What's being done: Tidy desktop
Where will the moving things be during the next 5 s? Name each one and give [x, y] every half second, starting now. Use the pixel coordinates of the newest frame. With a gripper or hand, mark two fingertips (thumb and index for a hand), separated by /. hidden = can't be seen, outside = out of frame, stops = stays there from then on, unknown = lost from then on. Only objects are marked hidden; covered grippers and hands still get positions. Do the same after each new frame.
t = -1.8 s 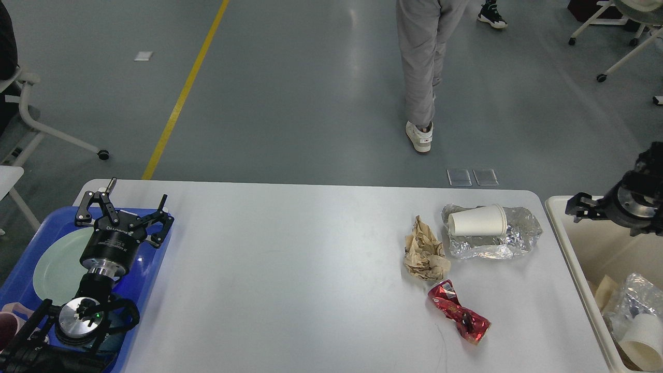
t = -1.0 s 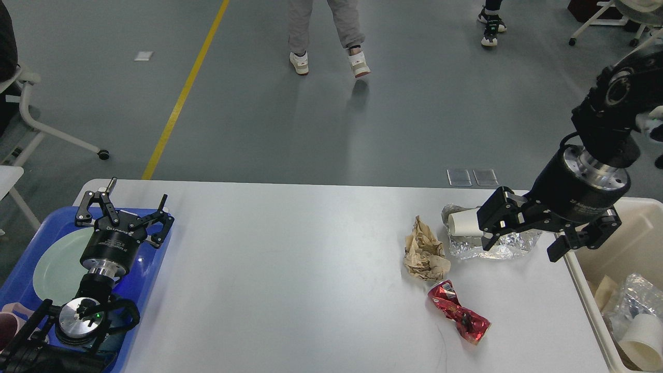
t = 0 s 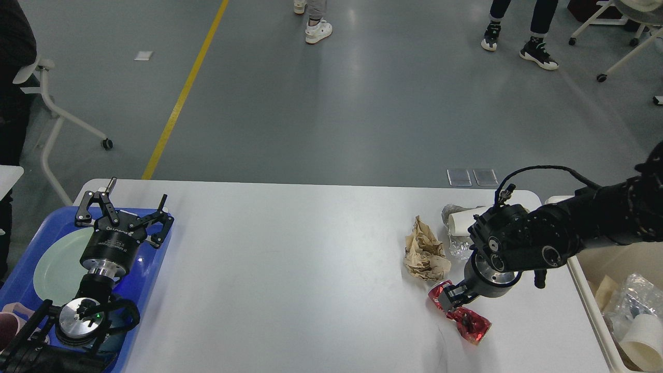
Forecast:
crushed red can: [459, 312] [459, 312] [458, 313] [456, 317] [482, 305] [523, 283] [552, 259] [634, 247] hidden [644, 340] [632, 337]
robot's right gripper: [452, 311]/[486, 295] [444, 318]/[474, 304] [452, 319]/[468, 312] [455, 324]/[455, 324] [455, 326]/[455, 326] [513, 287]/[513, 287] [549, 263]/[549, 263] [627, 247]/[627, 247] outside [653, 328]/[653, 328] [626, 316]/outside

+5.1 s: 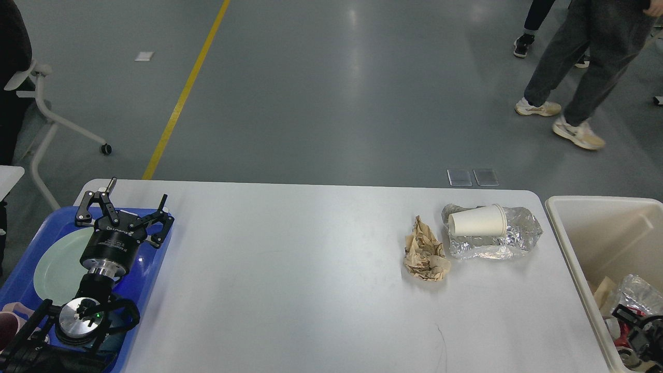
crumpled brown paper: [426, 253] [426, 253] [426, 253] [426, 253] [426, 253] [426, 253] [426, 253] [426, 253] [432, 254] [442, 256] [433, 268]
robot's right gripper: [626, 316]/outside [622, 271]/outside [553, 241]/[608, 249] [520, 270]/[578, 272] [500, 234]/[555, 243] [483, 231]/[538, 235] [431, 248]/[474, 256] [430, 252]/[468, 264] [437, 268]/[455, 276] [445, 280]/[445, 280] [441, 288]/[441, 288]

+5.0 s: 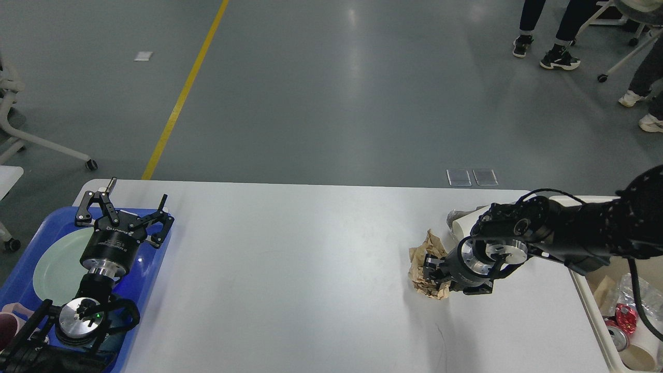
crumpled brown paper: [431, 268] [502, 247] [559, 219] [643, 228] [657, 281] [642, 302] [650, 328] [655, 340] [659, 349] stops
robot's right gripper: [440, 288]/[440, 288] [523, 266]/[523, 266] [564, 245]/[564, 245] outside outside [639, 318]/outside [641, 303]/outside [581, 232]/[630, 251] [527, 247]/[589, 247] [506, 226]/[565, 239] [505, 214]/[557, 233]

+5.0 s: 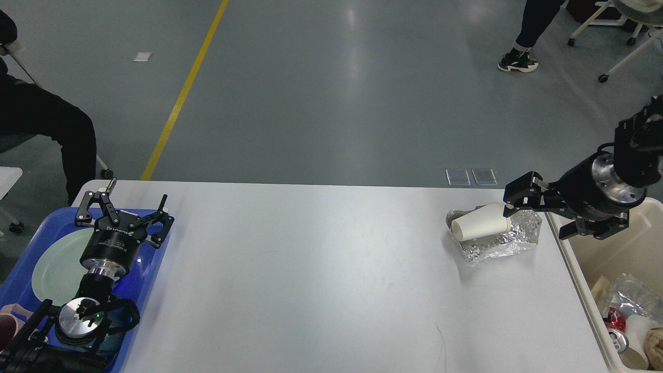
white paper cup: [483, 223] [483, 223] [483, 223] [483, 223] [488, 225] [494, 228] [514, 207] [552, 190] [626, 200] [639, 258] [632, 289]
crumpled foil tray: [496, 232] [496, 232] [496, 232] [496, 232] [498, 234] [499, 236] [520, 218] [559, 206] [630, 217] [643, 273] [641, 298]
human hand: outside outside outside outside outside outside [10, 106]/[3, 117] [18, 118]/[10, 131] [26, 129]/[18, 141] [23, 130]/[15, 143] [20, 129]/[13, 142]
robot's right gripper: [505, 214]/[557, 233] [502, 227]/[541, 251] [488, 237]/[521, 261] [486, 248]/[507, 266] [499, 265]/[499, 265] [496, 271]/[496, 271] [540, 254]/[540, 254] [568, 259]/[568, 259] outside outside [636, 325]/outside

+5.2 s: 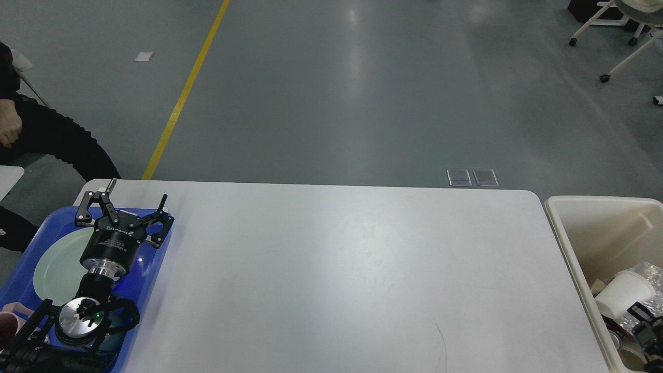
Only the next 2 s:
human hand: [20, 128]/[12, 142] [21, 127]/[13, 141] [20, 126]/[12, 140] [24, 123]/[16, 137] [36, 115]/[28, 128]
robot's right gripper: [641, 315]/outside [646, 278]/outside [598, 189]/[584, 227] [553, 136]/[518, 165] [540, 180]/[501, 201]

